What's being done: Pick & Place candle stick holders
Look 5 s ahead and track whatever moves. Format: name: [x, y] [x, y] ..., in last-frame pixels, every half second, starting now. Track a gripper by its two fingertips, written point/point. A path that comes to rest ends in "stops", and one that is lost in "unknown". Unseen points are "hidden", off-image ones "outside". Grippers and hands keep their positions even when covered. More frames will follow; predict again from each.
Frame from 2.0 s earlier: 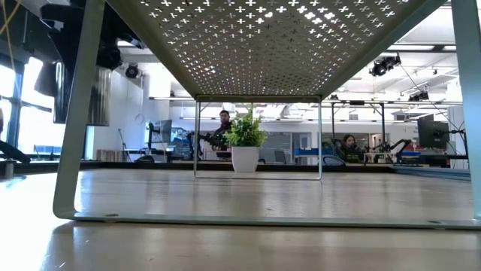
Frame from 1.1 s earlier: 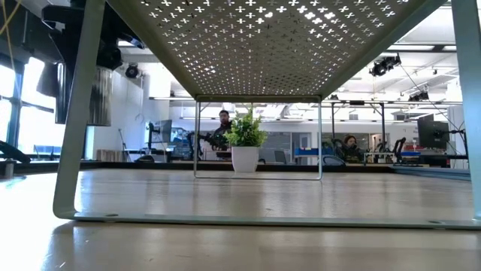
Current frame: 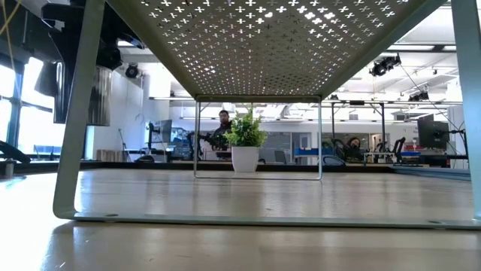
ribbed silver candle holder: [83, 94] [85, 83] hidden hidden hidden hidden hidden hidden hidden hidden hidden
robot's left gripper: [102, 96]/[86, 90] [99, 96]/[84, 88] [123, 34]/[107, 14] [134, 17]/outside outside outside outside outside outside outside outside

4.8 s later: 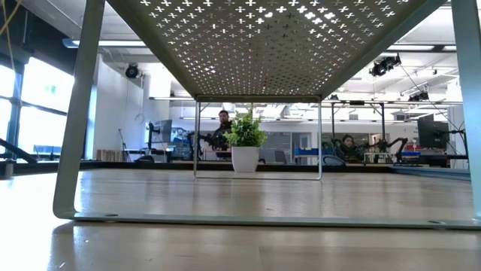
robot's right gripper: outside outside outside outside/[376, 21] outside/[339, 23] [337, 3]/[320, 44] [311, 27]/[297, 64] [306, 30]/[294, 66] [300, 27]/[289, 64] [309, 21]/[288, 58] [299, 34]/[283, 70]

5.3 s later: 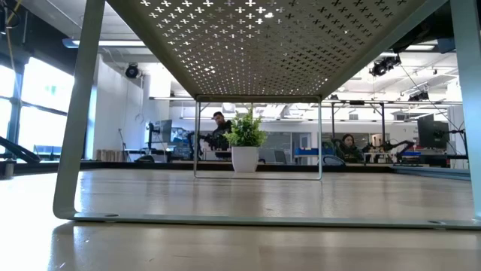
robot's right gripper: [299, 32]/[282, 71] [297, 17]/[279, 58] outside/[277, 36] outside/[277, 14] outside outside outside outside outside outside outside

